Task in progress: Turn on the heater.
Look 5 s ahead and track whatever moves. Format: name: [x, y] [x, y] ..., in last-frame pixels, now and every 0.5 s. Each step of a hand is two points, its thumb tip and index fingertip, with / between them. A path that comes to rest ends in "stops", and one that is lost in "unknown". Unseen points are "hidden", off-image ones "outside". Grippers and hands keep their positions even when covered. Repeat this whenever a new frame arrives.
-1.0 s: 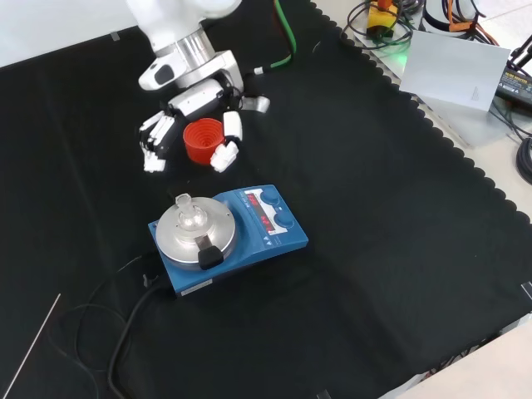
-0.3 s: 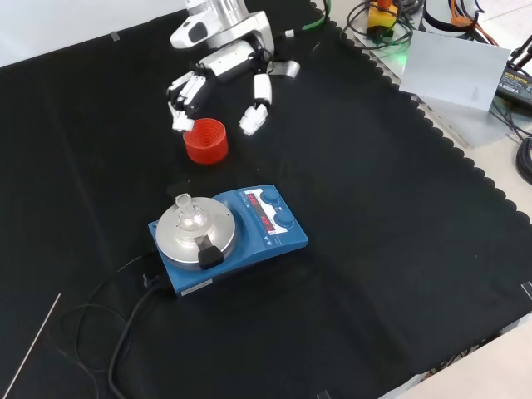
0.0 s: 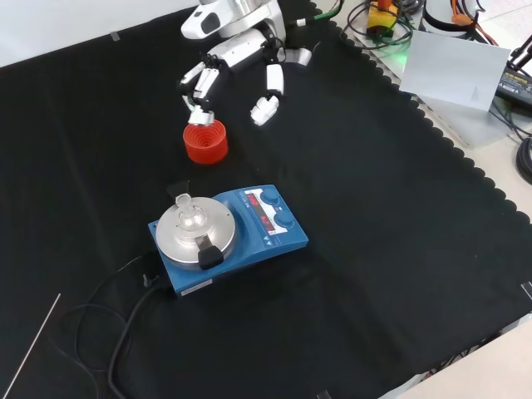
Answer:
white robot hand: [258, 121]/[202, 121] [271, 117]/[221, 126] [283, 111]/[236, 124] [294, 117]/[258, 147] [310, 126]/[277, 166] [321, 133]/[288, 178] [325, 142]/[292, 188] [321, 153]/[291, 199] [313, 160]/[285, 206] [309, 162]/[281, 207] [308, 164]/[280, 209]

